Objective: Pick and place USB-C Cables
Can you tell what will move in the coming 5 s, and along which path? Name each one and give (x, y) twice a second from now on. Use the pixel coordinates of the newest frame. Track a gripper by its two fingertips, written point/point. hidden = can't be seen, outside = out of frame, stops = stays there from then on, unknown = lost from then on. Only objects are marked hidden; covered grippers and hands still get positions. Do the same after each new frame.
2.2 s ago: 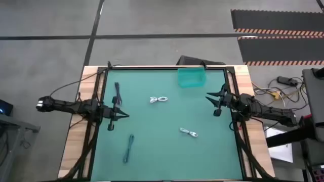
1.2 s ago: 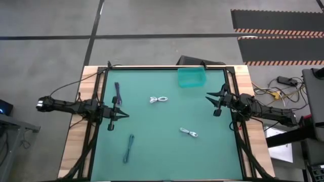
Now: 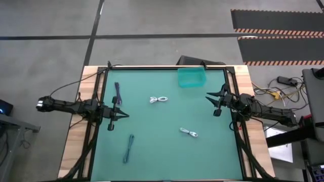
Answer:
robot's left gripper: (130, 117)/(130, 117) (130, 117)/(130, 117) (128, 114)/(128, 114) (127, 113)/(127, 113) (126, 112)/(126, 112) (126, 103)/(126, 103) (129, 97)/(129, 97) (135, 92)/(135, 92) (146, 93)/(146, 93) (152, 94)/(152, 94) (155, 101)/(155, 101)
robot's right gripper: (206, 97)/(206, 95) (206, 97)/(206, 95) (206, 97)/(206, 95) (206, 97)/(206, 95) (206, 97)/(206, 95) (207, 95)/(208, 92) (208, 94)/(208, 92) (208, 94)/(209, 91) (209, 93)/(210, 90) (211, 91)/(212, 89) (211, 91)/(212, 88)

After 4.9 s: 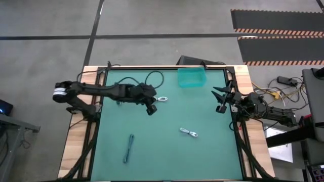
robot's left gripper: (156, 100)/(156, 100) (155, 104)/(155, 104) (157, 103)/(157, 103) (158, 101)/(158, 103) (162, 97)/(162, 102) (162, 95)/(162, 101) (159, 96)/(160, 101) (160, 97)/(160, 102) (159, 98)/(160, 103) stops

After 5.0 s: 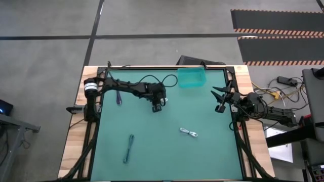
white coiled USB-C cable: (159, 101) (160, 99) (167, 97) (175, 89) (179, 81) (186, 73) (193, 66) (200, 61) (199, 63) (195, 64) (192, 67)
robot's left gripper: (160, 100)/(160, 100) (162, 98)/(162, 99) (168, 96)/(168, 97) (176, 88)/(176, 88) (179, 80)/(179, 80) (184, 74)/(184, 74) (191, 65)/(191, 65) (199, 59)/(200, 59) (197, 62)/(197, 62) (194, 64)/(194, 65) (192, 68)/(192, 68)
robot's right gripper: (210, 91)/(211, 88) (210, 91)/(211, 88) (210, 91)/(211, 88) (211, 91)/(212, 88) (211, 90)/(212, 88) (216, 90)/(217, 87) (218, 88)/(219, 86) stops

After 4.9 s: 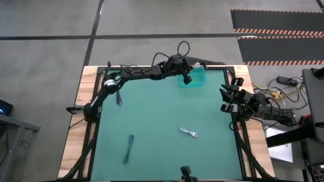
white coiled USB-C cable: (193, 67) (190, 70) (191, 69) (192, 69) (192, 69) (192, 69) (190, 70) (189, 71) (189, 72) (190, 74) (193, 75)
robot's left gripper: (193, 67)/(193, 67) (191, 70)/(191, 71) (191, 69)/(192, 69) (193, 69)/(193, 69) (193, 69)/(193, 69) (192, 70)/(192, 70) (190, 72)/(191, 72) (190, 71)/(190, 71) (189, 70)/(190, 71) (189, 69)/(190, 70) (188, 72)/(188, 73)

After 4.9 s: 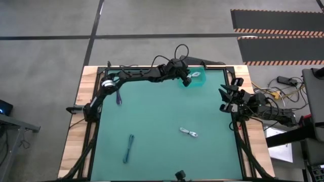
robot's left gripper: (189, 71)/(190, 72) (175, 82)/(176, 83) (161, 105)/(161, 107) (157, 109)/(157, 111) (146, 110)/(147, 112) (145, 111)/(145, 112) stops
robot's right gripper: (218, 88)/(219, 86) (217, 89)/(218, 86) (216, 89)/(217, 86) (210, 90)/(211, 88) (199, 90)/(199, 88) (190, 102)/(190, 99) (187, 118)/(187, 116) (191, 128)/(191, 126) (191, 135)/(192, 133) (187, 137)/(187, 132) (185, 137)/(185, 133)

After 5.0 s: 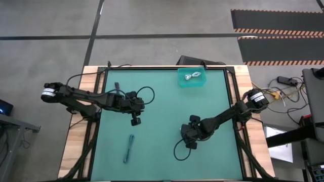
white bundled USB-C cable: (189, 132) (188, 133) (189, 132) (189, 124) hidden hidden hidden hidden hidden (191, 71) (191, 71)
robot's left gripper: (143, 109)/(144, 110) (143, 109)/(144, 110) (144, 109)/(144, 110) (146, 108)/(147, 110) (148, 108)/(148, 110) (148, 108)/(149, 109) (149, 108)/(150, 109) stops
robot's right gripper: (185, 137)/(185, 133) (184, 135)/(184, 135) (185, 133)/(185, 133) (186, 125)/(186, 125) (184, 109)/(184, 109) (182, 91)/(182, 91) (185, 78)/(184, 78) (188, 70)/(188, 70) (187, 69)/(187, 69) (187, 70)/(187, 70) (187, 72)/(187, 72)

